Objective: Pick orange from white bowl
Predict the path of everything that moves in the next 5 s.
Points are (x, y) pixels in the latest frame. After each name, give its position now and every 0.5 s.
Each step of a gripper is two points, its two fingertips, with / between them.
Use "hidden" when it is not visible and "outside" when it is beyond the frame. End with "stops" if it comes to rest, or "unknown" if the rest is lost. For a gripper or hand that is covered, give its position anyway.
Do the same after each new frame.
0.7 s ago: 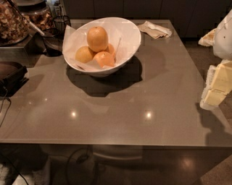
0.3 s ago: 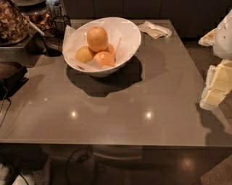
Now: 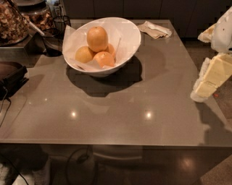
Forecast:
robot gripper: (196, 99)/(199, 38) (183, 87)/(190, 33) (175, 82)/(184, 30) (161, 78)/(171, 27) (144, 73)/(153, 22) (132, 68)/(140, 19) (115, 59)/(125, 17) (112, 56)/(123, 15) (106, 52)/(117, 10) (99, 47)/(110, 8) (97, 46)/(105, 12)

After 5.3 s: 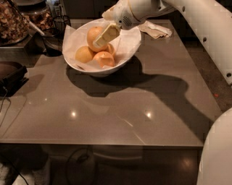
orange: (98, 39) (98, 39) (98, 39) (97, 39) (97, 39) (97, 38) (96, 37) (94, 35) (90, 31) (89, 32) (87, 34)
robot gripper: (96, 45)/(103, 15) (96, 47)/(102, 19) (95, 49)/(101, 21) (94, 49)/(100, 23) (94, 48)/(99, 25) (94, 46)/(98, 27) (93, 45)/(96, 26) (91, 43)/(94, 23) (87, 39)/(88, 18) (86, 41)/(87, 20) (83, 43)/(85, 20)

